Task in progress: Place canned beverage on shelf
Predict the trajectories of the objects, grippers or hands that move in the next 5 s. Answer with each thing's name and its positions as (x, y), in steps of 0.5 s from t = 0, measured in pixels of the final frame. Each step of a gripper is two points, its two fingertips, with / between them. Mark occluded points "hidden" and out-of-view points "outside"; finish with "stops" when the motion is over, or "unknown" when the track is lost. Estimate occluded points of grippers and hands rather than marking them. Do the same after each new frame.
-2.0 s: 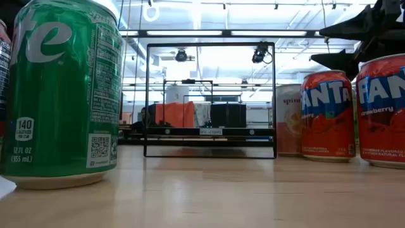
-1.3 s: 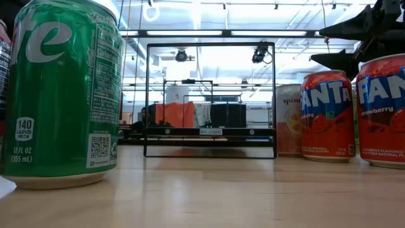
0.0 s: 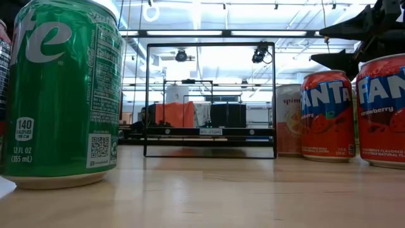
robot's left gripper: (111, 65)/(108, 54) (111, 65)/(108, 54) (111, 65)/(108, 54) (111, 65)/(108, 54) (111, 38)/(107, 24) (109, 28)/(103, 14) (120, 28)/(116, 14) (127, 37)/(122, 24) (121, 9)/outside (103, 40)/(89, 18) (89, 64)/(62, 48)
robot's right gripper: (317, 35)/(310, 59) (317, 35)/(310, 59) (317, 35)/(310, 59) (317, 35)/(310, 59) (317, 35)/(310, 59) (316, 25)/(311, 50) (316, 24)/(311, 49) (299, 39)/(296, 58) (283, 51)/(281, 61) stops

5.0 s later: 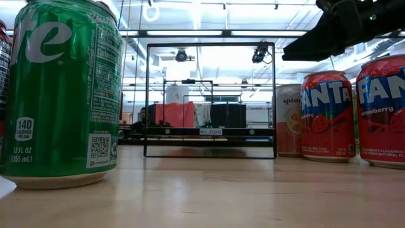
slim silver and blue can: hidden hidden hidden (135, 66) (166, 74) (178, 84) (176, 86) (172, 89) (177, 89) stops
robot's left gripper: (89, 64)/(62, 48) (80, 84)/(48, 79) (70, 85)/(42, 84) (125, 55)/(104, 57) (174, 62)/(157, 65) (188, 74)/(167, 77) (184, 72)/(161, 73) (184, 78)/(158, 80) (192, 76)/(162, 82) (184, 74)/(159, 82) (174, 53)/(166, 50)
robot's right gripper: (284, 52)/(282, 59) (283, 52)/(282, 59) (281, 51)/(281, 58) (283, 56)/(280, 61) (288, 67)/(285, 73) (286, 61)/(286, 70) (285, 60)/(285, 71) (285, 59)/(284, 70) (285, 59)/(284, 70) (285, 59)/(284, 70) (285, 52)/(283, 65)

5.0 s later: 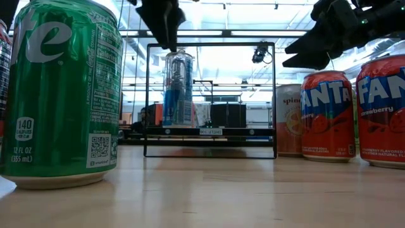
robot's left gripper: (174, 53)/(166, 50) (178, 53)/(189, 42) (182, 65)/(193, 58) (184, 65)/(192, 58) (185, 46)/(193, 37) (176, 64)/(187, 57) (178, 64)/(186, 56) (186, 62)/(183, 55) (190, 61)/(180, 54) (194, 59)/(184, 51) (200, 48)/(193, 42)
robot's right gripper: (285, 52)/(283, 65) (288, 47)/(283, 61) (287, 48)/(282, 62) (285, 50)/(281, 64) (285, 49)/(281, 63) (285, 48)/(281, 63) (285, 48)/(281, 63) (285, 48)/(281, 63) (286, 45)/(281, 61) (286, 38)/(280, 55) (292, 49)/(286, 62)

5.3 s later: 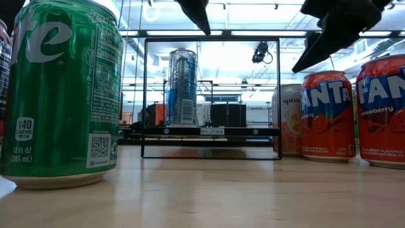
green Sprite can: (63, 92) (63, 92) (63, 92) (63, 92) (63, 92) (61, 93) (59, 94) (58, 94) (54, 94) (72, 94) (149, 44)
robot's left gripper: (208, 34)/(206, 28) (207, 32)/(206, 25) (207, 7)/outside outside (145, 24)/outside (126, 38)/outside (111, 59)/(47, 27) (113, 77)/(45, 52) (114, 81)/(41, 60) (128, 78)/(64, 61) (181, 41)/(141, 14)
robot's right gripper: (304, 65)/(295, 72) (330, 60)/(318, 71) (317, 46)/(314, 52) (309, 50)/(310, 50) (303, 47)/(305, 48) (302, 45)/(303, 46) stops

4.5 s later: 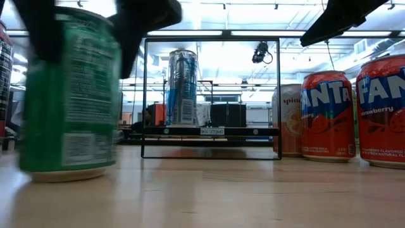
green Sprite can: (72, 94) (149, 44) (216, 3) (235, 0) (234, 6) (226, 24) (227, 47) (227, 70) (230, 87) (235, 92) (234, 92)
robot's left gripper: (128, 78)/(64, 61) (181, 41)/(141, 14) outside outside outside (226, 27)/(218, 19) (236, 49)/(227, 45) (234, 68)/(224, 66) (240, 68)/(231, 66) (243, 77)/(233, 77) (243, 79)/(232, 78)
robot's right gripper: (301, 42)/(302, 46) (301, 42)/(302, 46) (302, 42)/(302, 47) (305, 51)/(305, 56) (304, 50)/(305, 56) (306, 48)/(305, 54) stops

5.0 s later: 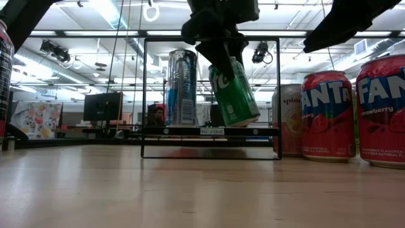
robot's left gripper: (243, 79)/(232, 78) (242, 79)/(230, 78) (241, 62)/(229, 63) (229, 36)/(221, 35) (186, 7)/outside outside outside outside outside outside (1, 11)/outside
robot's right gripper: (305, 46)/(304, 52) (305, 46)/(304, 52) (305, 45)/(304, 52) (304, 45)/(304, 52) (299, 41)/(299, 45) (281, 31)/(282, 33) (268, 31)/(267, 34) (260, 28)/(259, 33) (261, 28)/(259, 34) (260, 26)/(258, 32) (260, 25)/(257, 31)

